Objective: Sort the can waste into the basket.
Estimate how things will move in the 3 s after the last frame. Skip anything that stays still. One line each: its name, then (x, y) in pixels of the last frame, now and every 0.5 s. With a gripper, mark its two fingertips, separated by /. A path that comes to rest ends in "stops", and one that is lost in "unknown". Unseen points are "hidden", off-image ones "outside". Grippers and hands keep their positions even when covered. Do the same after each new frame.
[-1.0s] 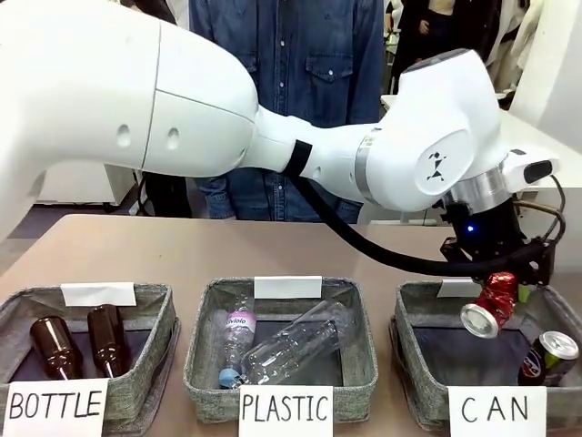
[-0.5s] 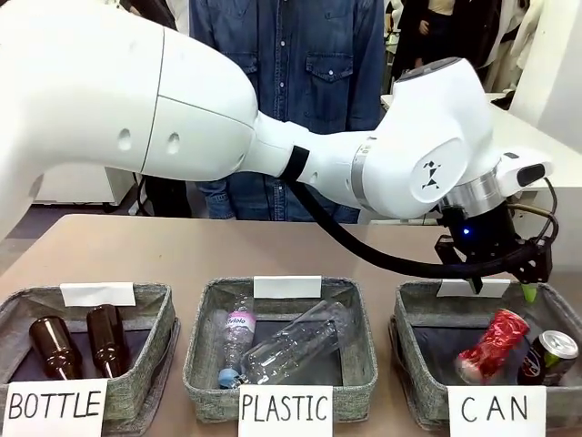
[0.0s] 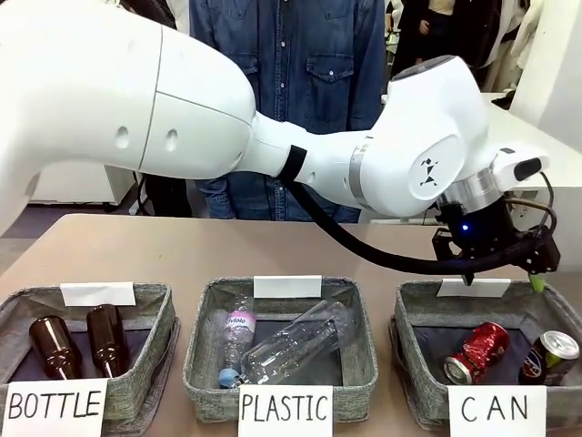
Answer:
robot's left gripper: (541, 289)/(478, 282) (463, 189)/(408, 211) (325, 122)/(293, 173) (141, 177)/(107, 225) (63, 164)/(60, 211) (68, 156)/(72, 202) (68, 158)/(70, 204)
robot's right gripper: outside outside (527, 160)/(547, 122) (453, 208)/(461, 156) (465, 202)/(477, 142) stops

